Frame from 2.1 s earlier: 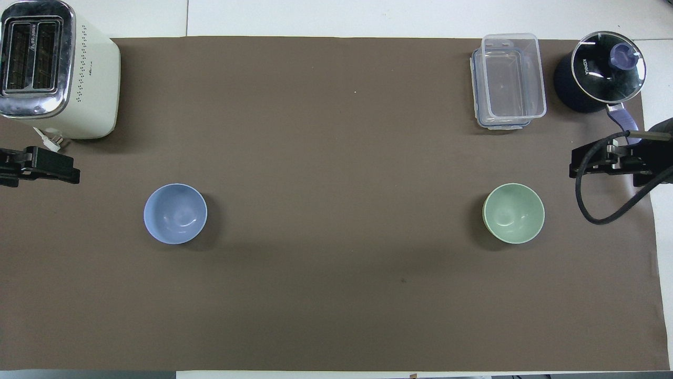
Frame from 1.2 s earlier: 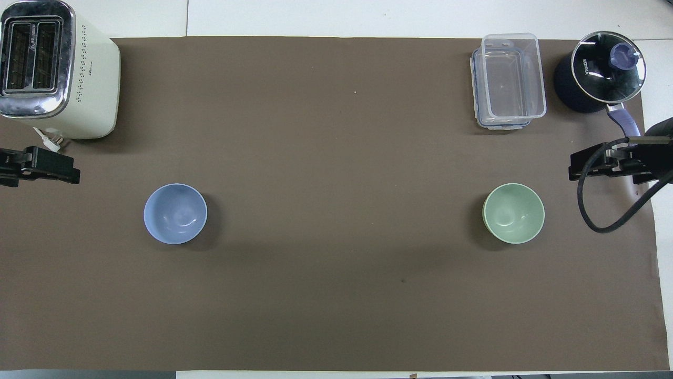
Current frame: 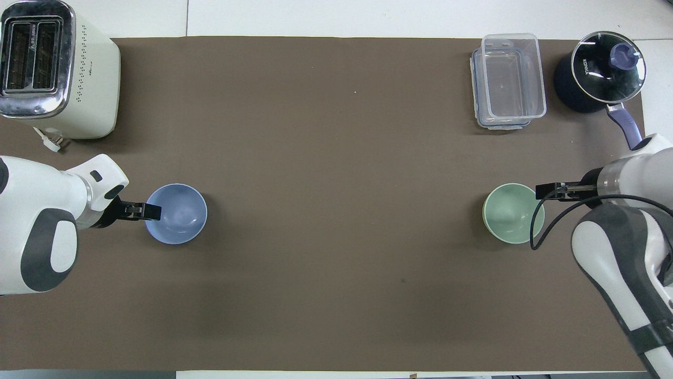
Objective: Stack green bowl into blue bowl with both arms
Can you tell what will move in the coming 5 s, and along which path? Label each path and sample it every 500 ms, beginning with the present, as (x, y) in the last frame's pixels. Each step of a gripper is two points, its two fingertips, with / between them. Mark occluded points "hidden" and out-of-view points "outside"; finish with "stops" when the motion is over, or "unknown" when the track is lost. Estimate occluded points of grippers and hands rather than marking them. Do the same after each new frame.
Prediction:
blue bowl: (176, 214) (176, 214) (176, 214) (182, 209) (193, 202) (315, 218) (324, 220) stops
green bowl: (514, 213) (514, 213) (514, 213) (517, 209) (520, 204) (551, 192) (553, 191) (538, 187) (528, 181) (459, 182) (378, 196)
robot's left gripper: (155, 213)/(115, 212) (163, 210)/(128, 209) (165, 210)/(143, 208) (156, 211)/(154, 211) (164, 195)/(163, 195) (286, 214)/(284, 214) (295, 216)/(293, 216) (306, 214)/(281, 213) (182, 172)/(135, 173) (100, 164)/(49, 166) (97, 164)/(45, 166)
robot's right gripper: (581, 195)/(538, 195) (557, 203)/(520, 204) (548, 207)/(522, 209) (536, 209)/(534, 209) (550, 201)/(548, 201) (589, 190)/(586, 190) (590, 190)/(588, 190) (575, 181)/(572, 181) (555, 180)/(552, 180) (444, 187)/(442, 186) (363, 199)/(361, 198)

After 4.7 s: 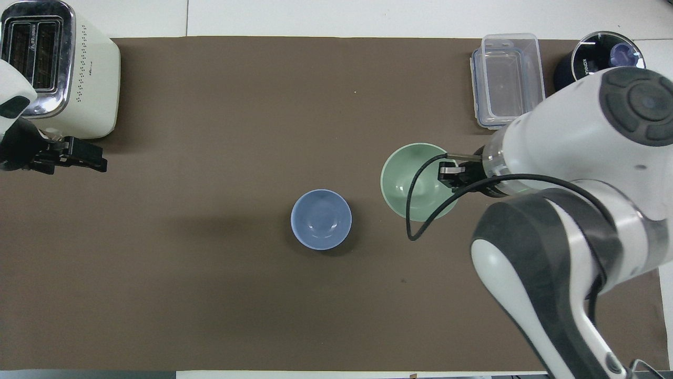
green bowl: (421, 182) (348, 207) (320, 220) stops
robot's left gripper: (100, 164)/(49, 166) (92, 173)/(38, 175) (86, 189)/(31, 191) (87, 189)/(31, 190) (87, 185)/(31, 187) stops
robot's right gripper: (398, 189)/(396, 189) (364, 203)/(362, 203) (348, 221)/(346, 221) (351, 217)/(349, 217) (351, 217)/(350, 218) (380, 199)/(351, 200) (479, 171)/(434, 166) (577, 164)/(524, 158) (626, 158)/(569, 151) (624, 162)/(564, 157) (621, 165)/(562, 160)

